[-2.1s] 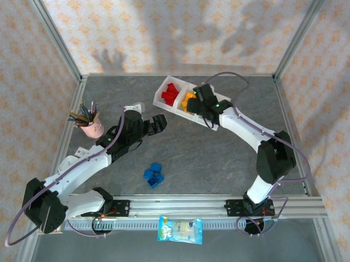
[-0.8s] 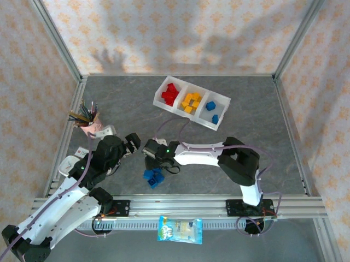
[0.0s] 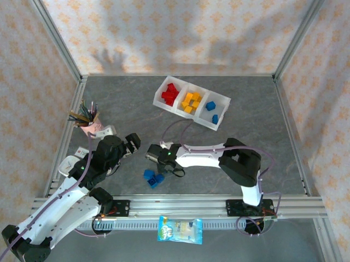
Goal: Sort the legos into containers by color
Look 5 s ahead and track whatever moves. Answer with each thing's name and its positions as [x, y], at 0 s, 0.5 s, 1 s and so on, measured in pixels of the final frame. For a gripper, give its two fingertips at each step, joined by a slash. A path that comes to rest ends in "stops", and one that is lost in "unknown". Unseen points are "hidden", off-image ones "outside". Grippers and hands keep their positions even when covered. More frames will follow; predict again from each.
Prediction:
robot's left gripper: [118, 145]/[135, 137] [120, 146]/[137, 138] [133, 142]/[150, 137] [153, 132]/[170, 128] [157, 127]/[174, 123] [148, 125]/[165, 121] [129, 139]/[147, 133] [117, 148]/[134, 139] [113, 152]/[129, 142] stops
robot's right gripper: [163, 167]/[175, 165] [167, 164]/[175, 162] [189, 129]/[196, 130] [210, 106]/[217, 108] [208, 101]/[219, 104] [186, 115]/[200, 115] [160, 147]/[175, 143] [146, 169]/[161, 161] [140, 175]/[154, 165] [146, 171]/[159, 163] [149, 170]/[161, 163]

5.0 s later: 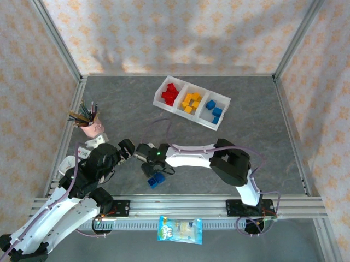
robot's left gripper: [113, 153]/[129, 143] [113, 153]/[129, 143] [120, 149]/[137, 140] [140, 132]/[157, 126] [150, 125]/[167, 119] [148, 123]/[165, 118] [134, 135]/[151, 130] [118, 149]/[134, 140] [113, 155]/[129, 145] stops
robot's right gripper: [149, 170]/[160, 164] [155, 168]/[160, 165] [163, 145]/[169, 144] [202, 108]/[208, 110] [211, 102]/[218, 104] [200, 99]/[213, 102] [171, 133]/[186, 130] [153, 168]/[166, 161] [147, 180]/[157, 173] [148, 182]/[154, 177] [149, 176]/[153, 172]

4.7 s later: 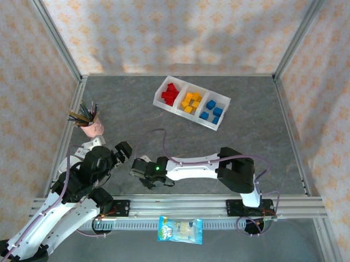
robot's left gripper: [111, 156]/[127, 145] [114, 154]/[130, 144] [136, 140]/[153, 134] [147, 131]/[164, 126] [146, 129]/[163, 124] [137, 131]/[154, 125] [124, 143]/[141, 136] [118, 151]/[135, 141] [118, 152]/[134, 143] [118, 152]/[135, 143] [132, 140]/[149, 133]
robot's right gripper: [148, 181]/[153, 177] [156, 157]/[161, 155] [204, 110]/[208, 111] [216, 104]/[222, 106] [212, 97]/[223, 100] [183, 109]/[197, 108] [159, 156]/[174, 149] [152, 178]/[166, 169] [157, 180]/[166, 174] [162, 172]/[166, 169] [193, 121]/[199, 122]

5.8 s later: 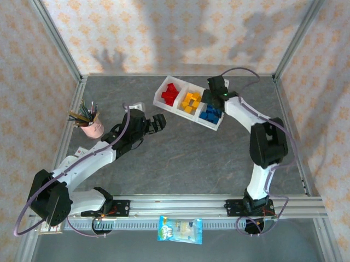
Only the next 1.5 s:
pink cup of pencils: [91, 126] [90, 126] [84, 127] [84, 127]
robot's left gripper: [145, 123]/[162, 118] [97, 113]/[114, 103] [97, 128]/[115, 122] [99, 122]/[119, 119]
robot's right gripper: [208, 97]/[222, 101] [250, 107]/[267, 119] [246, 116]/[263, 125] [238, 119]/[256, 124]

